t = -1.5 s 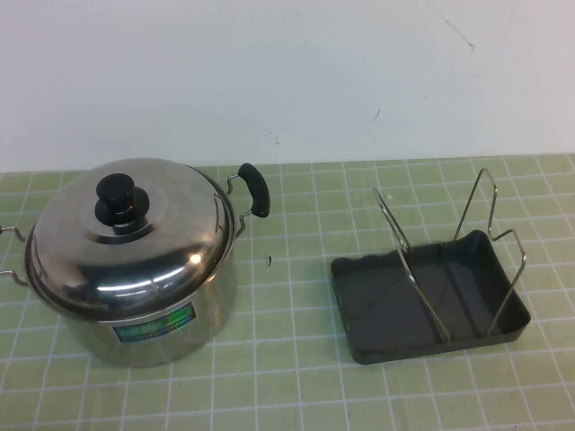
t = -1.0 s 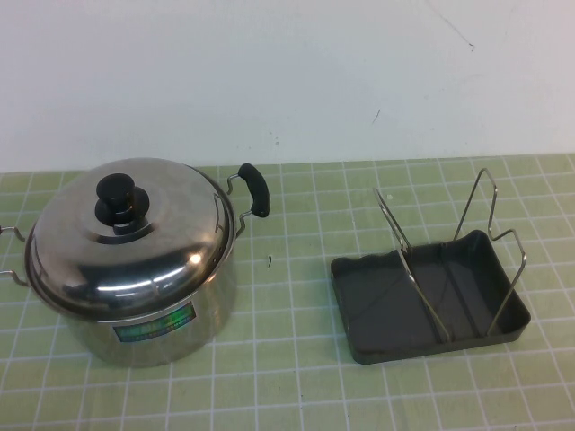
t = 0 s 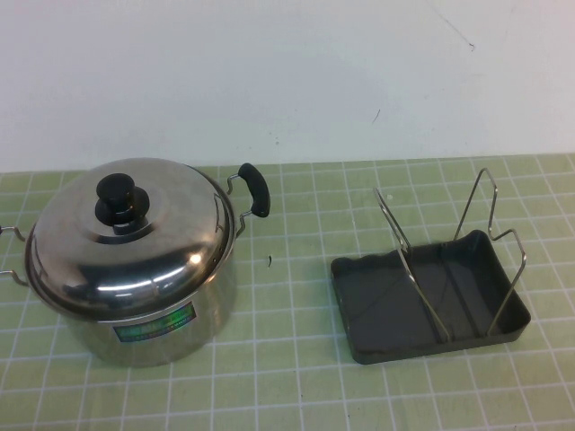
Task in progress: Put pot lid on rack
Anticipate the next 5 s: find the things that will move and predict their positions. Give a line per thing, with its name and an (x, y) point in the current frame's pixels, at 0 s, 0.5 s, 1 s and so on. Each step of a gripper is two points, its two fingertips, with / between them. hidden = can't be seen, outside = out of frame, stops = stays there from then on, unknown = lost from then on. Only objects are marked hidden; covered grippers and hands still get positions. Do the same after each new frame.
steel pot lid with black knob: (128, 239) (128, 239) (128, 239) (128, 239) (128, 239) (128, 239) (134, 231) (162, 231) (217, 258) (234, 231) (297, 234)
robot's left gripper: outside outside outside outside (19, 133)/(83, 139) (99, 157)/(145, 160) (119, 166)/(145, 169) (102, 91)/(127, 91) (195, 152)/(211, 157) (194, 131)/(212, 142) (274, 113)/(293, 137)
robot's right gripper: outside outside outside outside outside outside outside outside outside outside (477, 274)/(486, 280)

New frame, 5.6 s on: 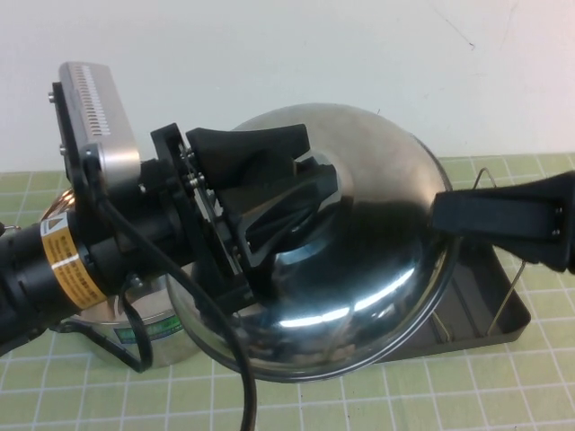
steel pot lid with black knob: (313, 242) (353, 227) (403, 208) (409, 105) (433, 165) (455, 189) (476, 212) (484, 222) stops
black tray with wire rack: (431, 286) (431, 286) (431, 286) (450, 283) stops
robot's left gripper: (279, 122)/(298, 148) (306, 122)/(325, 149) (311, 139)/(339, 162) (266, 136)/(300, 161) (141, 134)/(141, 134) (150, 192)/(150, 192) (82, 204)/(82, 204) outside outside stops
robot's right gripper: (437, 207)/(436, 212) (410, 177)/(410, 179) (400, 165)/(402, 165) (407, 81)/(407, 81) (410, 140)/(411, 139) (405, 168)/(411, 167) (477, 144)/(494, 138) outside outside outside outside

